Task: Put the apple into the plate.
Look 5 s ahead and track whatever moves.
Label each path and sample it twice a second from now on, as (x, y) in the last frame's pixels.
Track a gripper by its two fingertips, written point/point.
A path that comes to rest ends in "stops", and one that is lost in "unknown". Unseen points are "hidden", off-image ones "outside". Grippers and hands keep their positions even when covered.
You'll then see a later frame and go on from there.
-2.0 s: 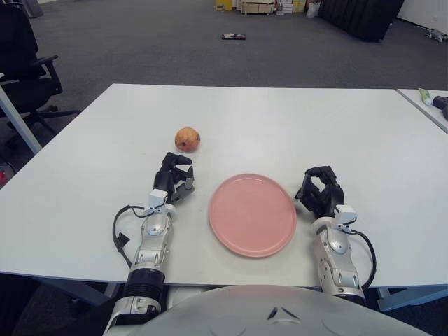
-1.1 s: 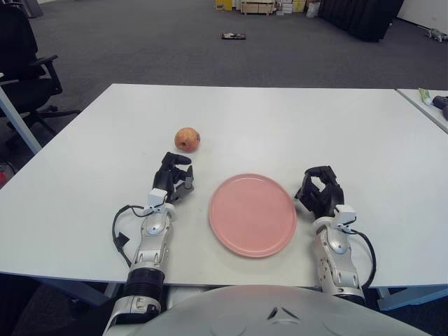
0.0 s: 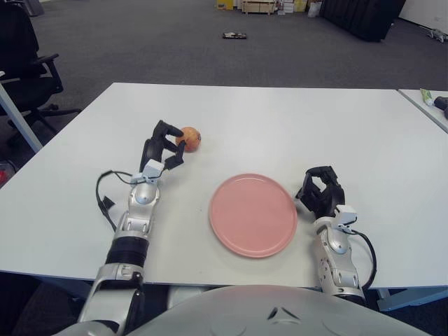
left gripper: (184, 141)/(183, 134) (191, 144)/(188, 116) (196, 148)/(193, 101) (200, 150)/(201, 100) (202, 153)/(207, 105) (200, 157)/(205, 112) (197, 160)/(199, 117) (195, 159)/(194, 118) (194, 157)/(191, 118) (195, 156)/(190, 118) (197, 156)/(195, 121)

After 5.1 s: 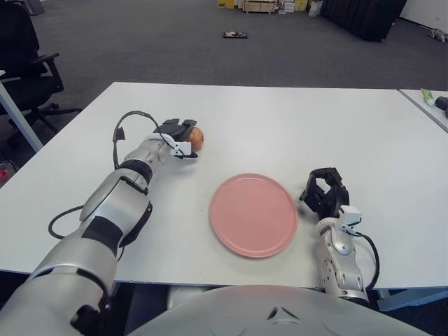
red apple: (192, 139) (195, 140) (195, 141) (191, 143) (189, 144) (187, 144) (189, 146) (192, 148) (194, 147) (199, 136) (208, 136)
left gripper: (197, 156)/(197, 122) (201, 157)/(204, 125) (199, 157)/(206, 126) (195, 156)/(203, 132) (192, 156)/(200, 134) (189, 157)/(198, 136) (191, 158)/(199, 136) (194, 159)/(200, 137) (196, 158)/(201, 137) (201, 148)/(205, 125) (207, 149)/(213, 126)

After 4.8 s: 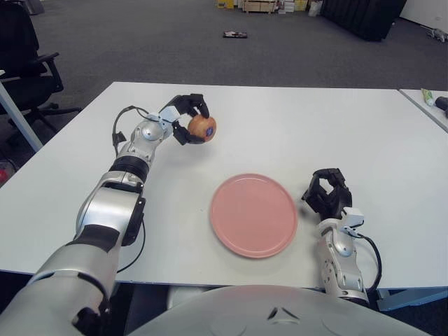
red apple: (202, 128) (217, 147) (231, 167) (246, 186) (247, 207) (246, 214) (246, 208) (249, 204) (253, 209) (259, 213) (266, 209)
left gripper: (204, 141)/(207, 117) (213, 161)/(223, 140) (221, 182)/(238, 164) (230, 203)/(253, 188) (228, 219)/(256, 212) (225, 223)/(255, 222) (227, 216)/(256, 216) (231, 212)/(259, 211) (234, 216)/(263, 214) (240, 222)/(268, 217) (245, 216)/(274, 200)

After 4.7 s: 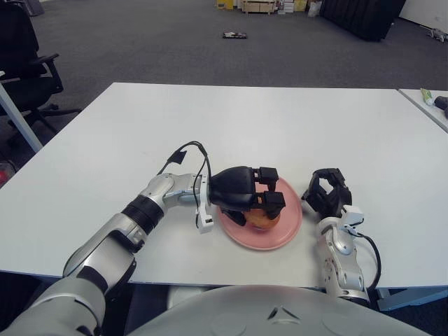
red apple: (262, 213) (269, 207) (275, 201) (277, 195) (264, 190) stops
left gripper: (244, 224)/(271, 217) (246, 211)/(276, 188) (248, 198)/(281, 159) (247, 184)/(280, 130) (235, 164)/(254, 97) (211, 139)/(199, 75) (185, 144)/(182, 113) (180, 149)/(180, 138) (191, 158)/(190, 148) (199, 165)/(197, 153) (204, 171)/(202, 157)

